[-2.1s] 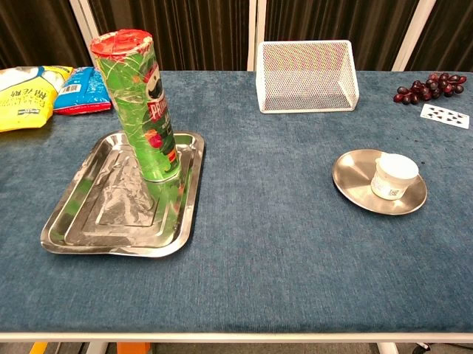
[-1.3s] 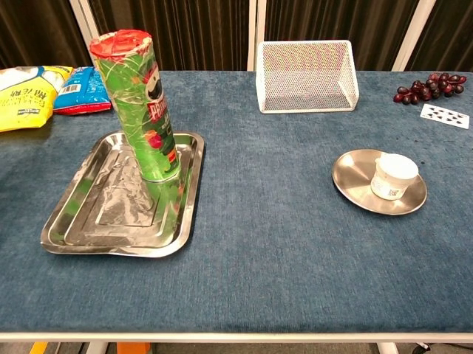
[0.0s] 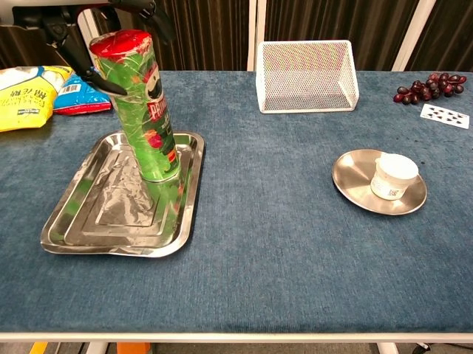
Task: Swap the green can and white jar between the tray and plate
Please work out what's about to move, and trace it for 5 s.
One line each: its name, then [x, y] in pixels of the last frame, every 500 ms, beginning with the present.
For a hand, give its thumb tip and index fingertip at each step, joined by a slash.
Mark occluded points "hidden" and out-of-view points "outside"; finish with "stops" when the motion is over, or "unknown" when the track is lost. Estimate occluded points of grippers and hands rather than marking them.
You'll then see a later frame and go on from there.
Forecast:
green chips can with red lid: [140, 108] [152, 100] [220, 65] [244, 85] stops
small white jar: [394, 176] [394, 176] [394, 176] [394, 176] [394, 176] [394, 176] [394, 176] [394, 176] [392, 172] [355, 171] [276, 182]
left robot hand: [124, 93]/[171, 38] [144, 77]/[175, 41] [214, 36]/[245, 7] [243, 65]/[274, 26] [224, 63]/[266, 6] [143, 54]/[170, 0] outside outside outside outside outside
right robot hand: outside outside outside outside outside outside outside [422, 195]/[383, 131] [401, 189]/[374, 151] [364, 186]/[339, 151] [289, 197]/[256, 160]

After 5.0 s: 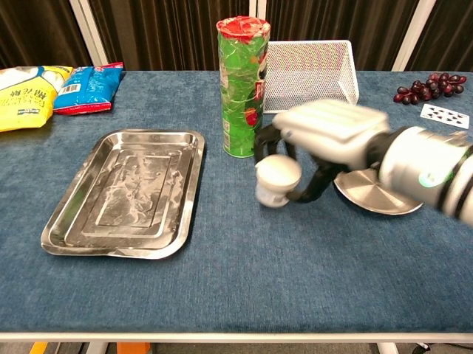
green chips can with red lid: [243, 88] [243, 88] [243, 88] [243, 88] [244, 88] [247, 88] [307, 55] [387, 77] [410, 112] [404, 120] [404, 120]
small white jar: [277, 181] [261, 199] stops
right robot hand: [289, 195]/[259, 161] [283, 219]/[224, 145] [282, 89]/[280, 9] [275, 51]/[250, 0] [248, 77]/[214, 6] [252, 70]/[223, 21] [324, 29]/[300, 5] [411, 57]/[391, 15] [437, 105]/[406, 35] [433, 119]/[395, 15] outside

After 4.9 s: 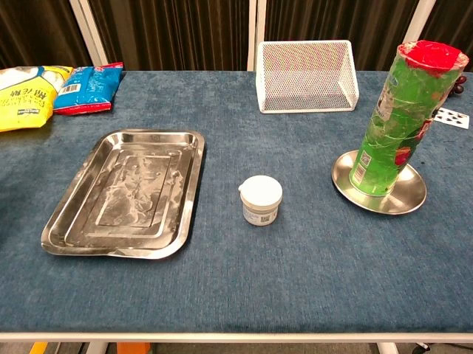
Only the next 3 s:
small white jar: [260, 200] [260, 200] [260, 200] [260, 200] [257, 198] [246, 192] [178, 176]
left robot hand: outside [132, 186]/[177, 105] [210, 222]/[271, 156] [228, 229]/[287, 178] [238, 227]/[282, 192] [235, 216]/[270, 187] [174, 199]/[201, 171]

